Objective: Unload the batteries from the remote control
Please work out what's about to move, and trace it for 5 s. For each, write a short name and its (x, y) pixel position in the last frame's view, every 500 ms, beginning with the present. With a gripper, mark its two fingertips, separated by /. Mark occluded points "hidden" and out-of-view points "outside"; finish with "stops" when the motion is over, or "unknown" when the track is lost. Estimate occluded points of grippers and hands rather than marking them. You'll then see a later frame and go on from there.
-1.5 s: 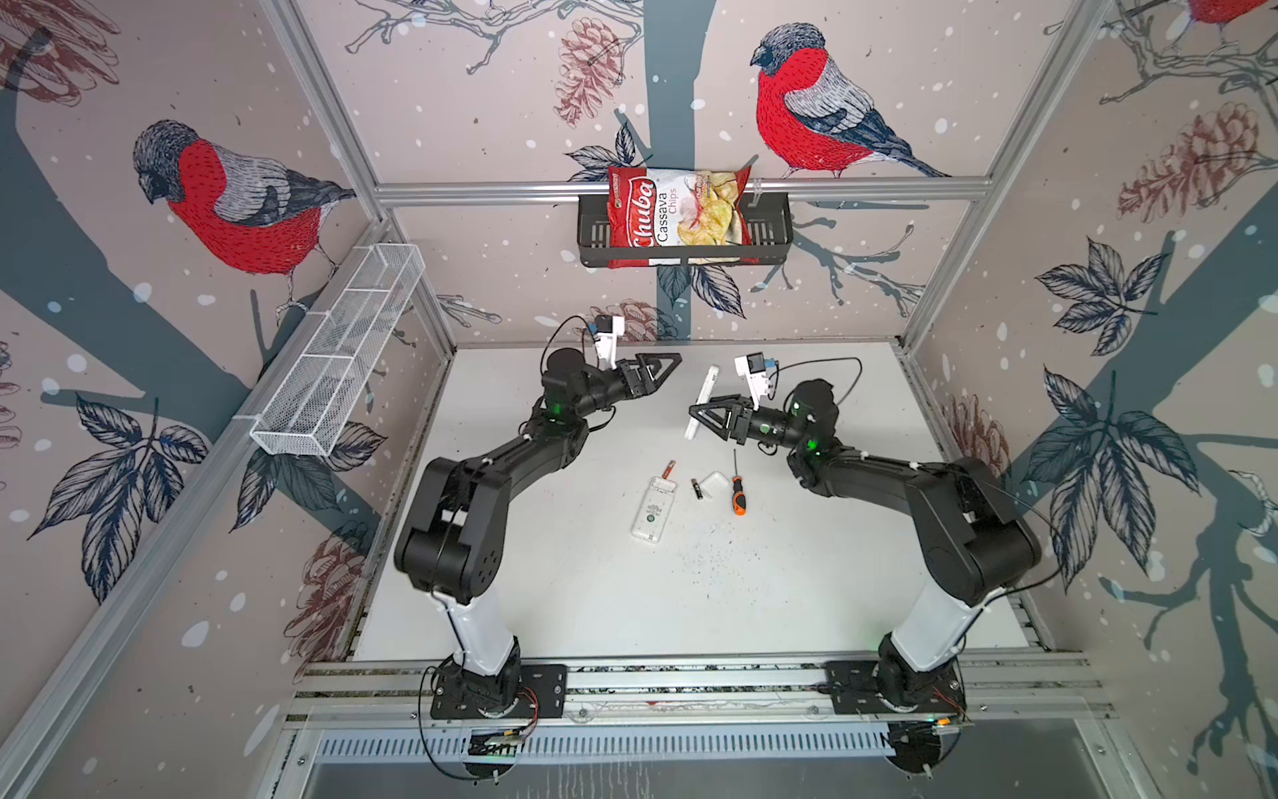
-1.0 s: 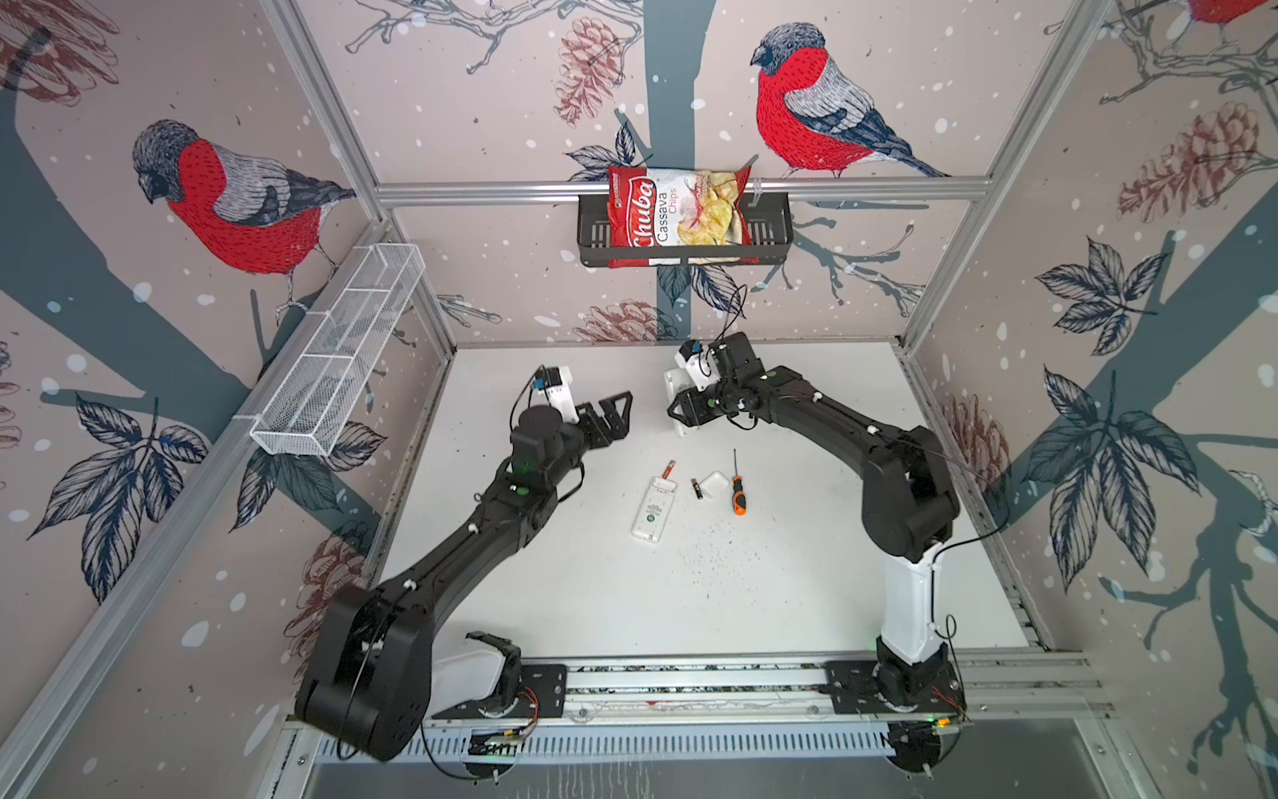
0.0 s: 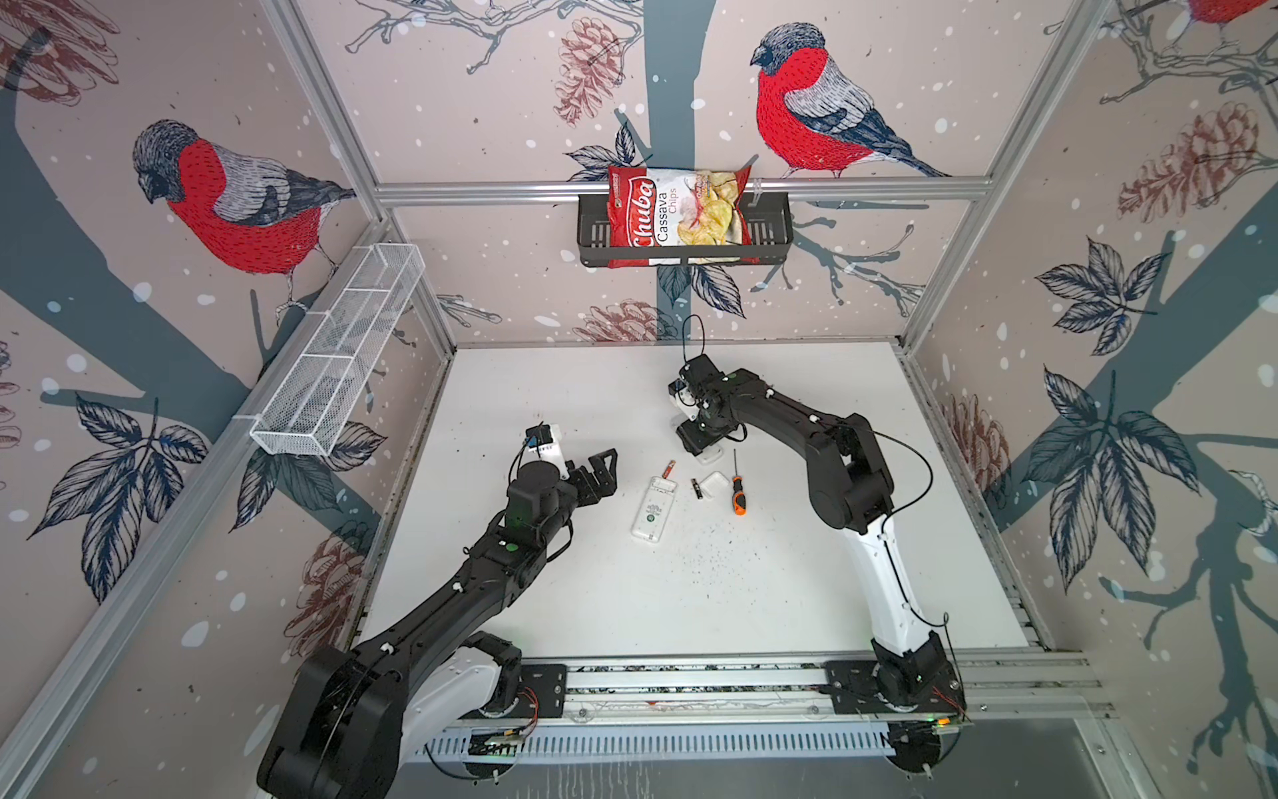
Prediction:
robot's left gripper: (574, 462)/(614, 452) (581, 452)/(621, 442) (627, 416)/(666, 417) (651, 363)/(691, 374) (650, 366)/(686, 381) (669, 381)/(699, 405) (682, 417)/(702, 444) (683, 433)/(702, 460) (688, 435)/(701, 452) (683, 437)/(696, 455) (678, 431)/(691, 451)
robot's right gripper: (685, 449)/(707, 434) (707, 452)/(732, 438) (722, 440)/(748, 429) (715, 448)/(742, 437) (718, 457)/(745, 447) (731, 445)/(759, 438) (739, 433)/(767, 429) (740, 425)/(770, 424) stops

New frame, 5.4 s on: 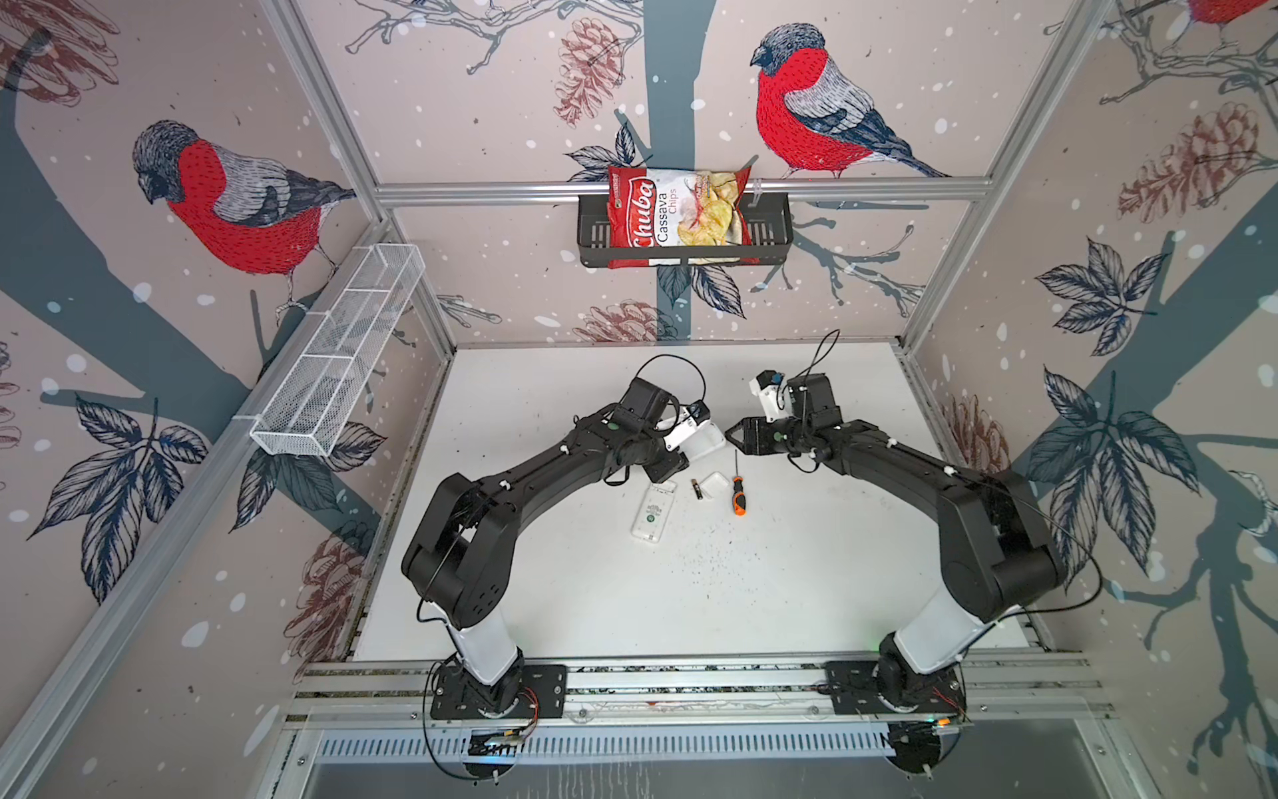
robot's right gripper: (725, 435)/(744, 433) (711, 436)/(730, 432) (707, 441)/(722, 439) (709, 437)/(717, 435) stops

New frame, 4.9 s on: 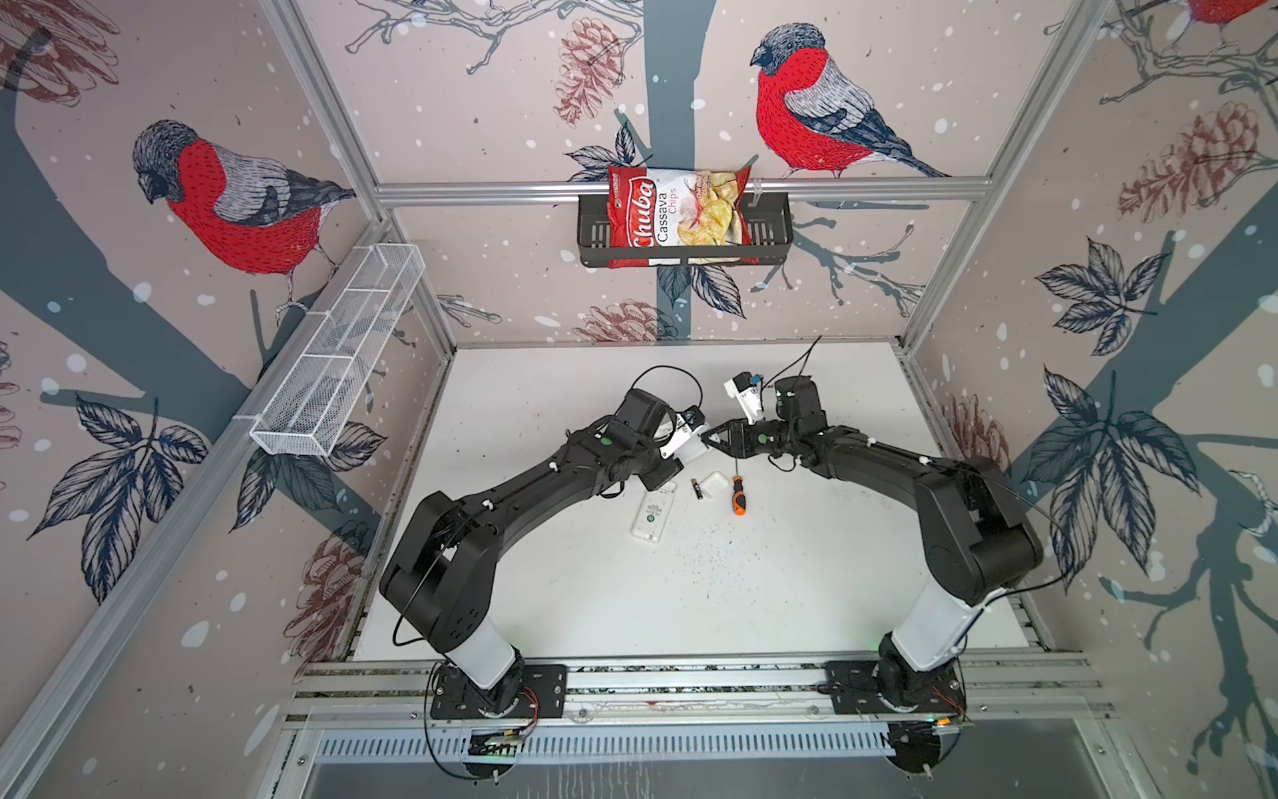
white battery cover: (701, 441) (704, 439) (707, 437) (711, 433) (722, 428) (733, 424) (757, 451) (759, 466) hidden hidden hidden
robot's right gripper: (702, 438)/(708, 437) (707, 433)/(713, 432) (710, 431)/(717, 430) (712, 431)/(718, 430) (716, 426)/(717, 426) (731, 422)/(732, 422) (759, 452)/(761, 452) (749, 464)/(768, 464) (736, 489)/(757, 486) (727, 504)/(741, 502) (733, 499)/(744, 497)

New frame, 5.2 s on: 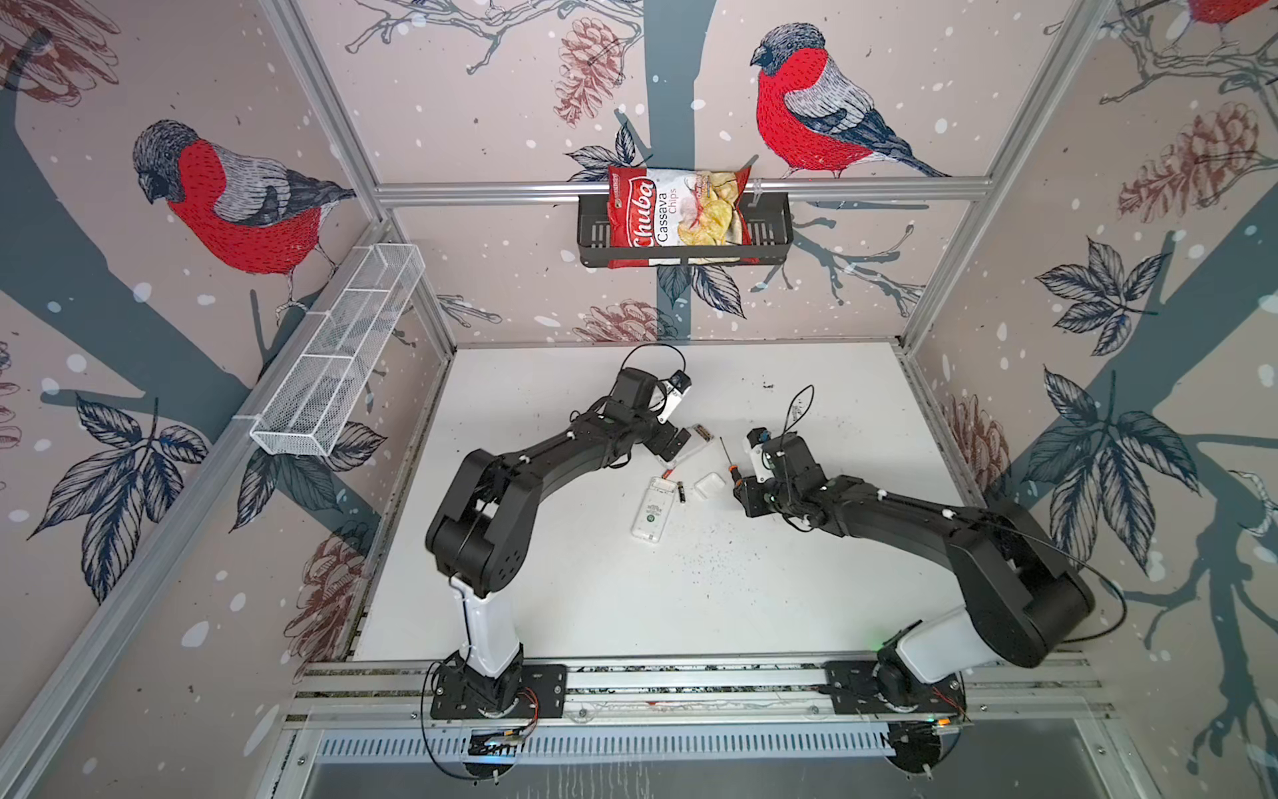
orange-handled screwdriver: (735, 473) (719, 443) (709, 437) (699, 430) (690, 428) (682, 434) stops
robot's left gripper: (656, 406)/(687, 436) (631, 397)/(673, 409) (594, 429)/(622, 423) (587, 437)/(619, 430) (596, 440)/(627, 435) (610, 440)/(633, 440) (620, 438)/(642, 440) (644, 420)/(659, 419) (660, 411)/(667, 410) stops
robot's right gripper: (735, 491)/(746, 489) (722, 465)/(731, 461) (705, 459)/(713, 452) (701, 455)/(710, 446) (696, 452)/(701, 443) (691, 459)/(695, 451) (692, 460)/(694, 452) (694, 456)/(697, 449) (691, 458)/(696, 450) (691, 456)/(697, 448) (691, 455)/(705, 437)

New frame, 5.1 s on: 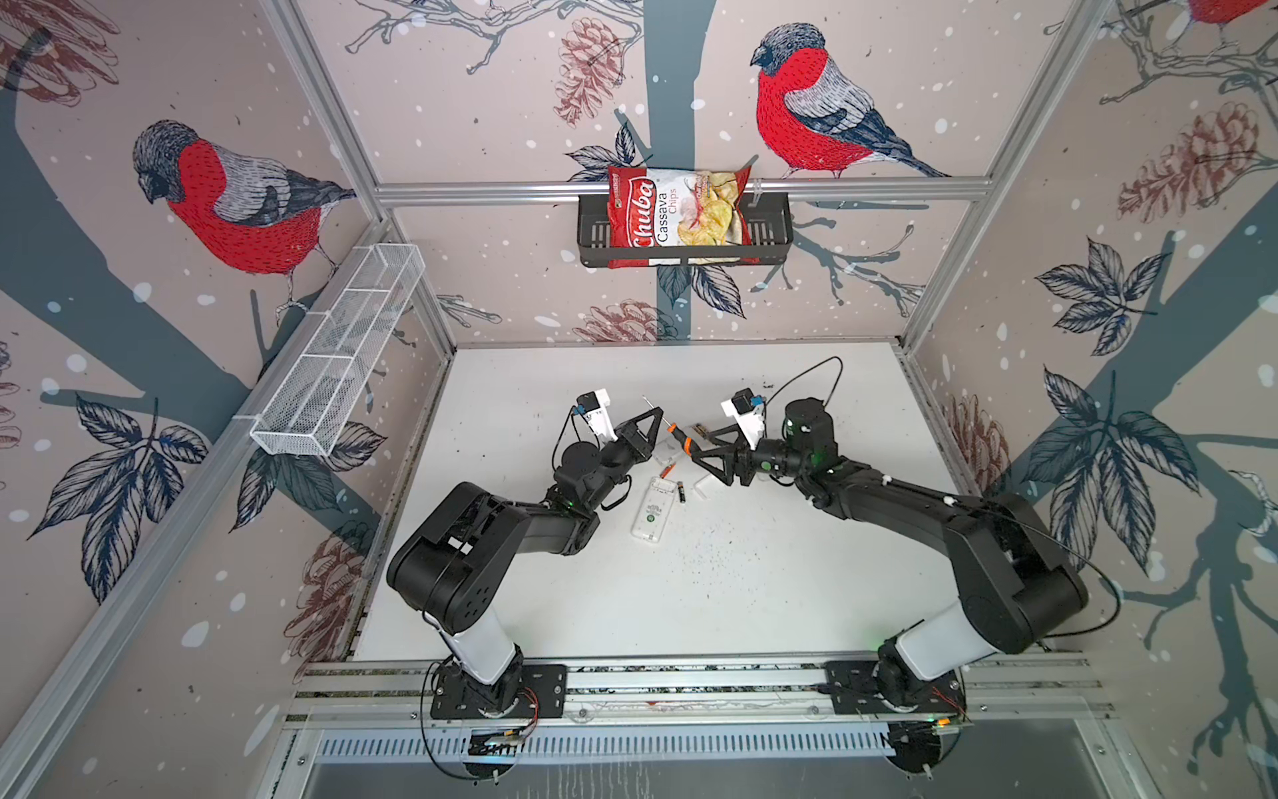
orange-handled screwdriver: (677, 431) (677, 430) (679, 429) (681, 429) (681, 429) (680, 432) (679, 433) (686, 429) (699, 424) (737, 437) (754, 446)
robot's left gripper: (659, 410)/(660, 410) (658, 406)/(659, 405) (659, 411)/(659, 410) (660, 411)/(660, 410) (662, 412)/(662, 411) (660, 415)/(660, 415) (658, 415)/(658, 414) (658, 416)/(658, 415) (654, 422)/(666, 408) (630, 426)/(671, 424) (635, 456)/(678, 464)
robot's right gripper: (692, 457)/(706, 438) (693, 446)/(699, 436) (684, 435)/(684, 426) (681, 431)/(682, 425) (677, 430)/(677, 426) (676, 429)/(676, 427) (675, 431)/(675, 430) (677, 431)/(677, 430) (691, 421)/(692, 420) (740, 428)/(744, 429) (752, 447)/(757, 448)

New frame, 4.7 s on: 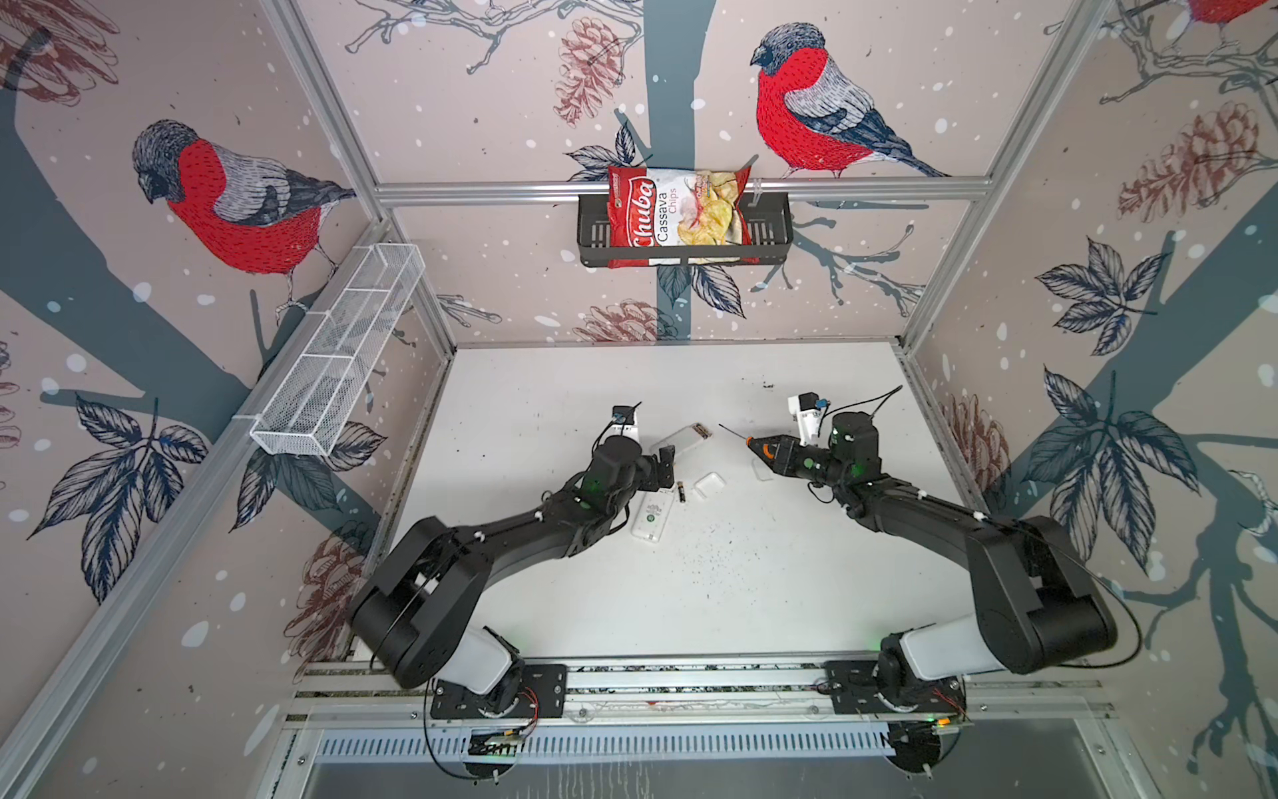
robot's left gripper: (627, 445)/(672, 447) (636, 462)/(678, 472) (630, 458)/(672, 465) (617, 449)/(658, 453) (610, 441)/(651, 441) (616, 424)/(657, 422) (637, 422)/(666, 421) (648, 427)/(673, 427) stops
robot's right gripper: (749, 443)/(754, 444) (752, 449)/(758, 450) (752, 451)/(757, 452) (749, 454)/(754, 455) (747, 449)/(752, 450) (739, 444)/(744, 445) (726, 450)/(732, 449) stops

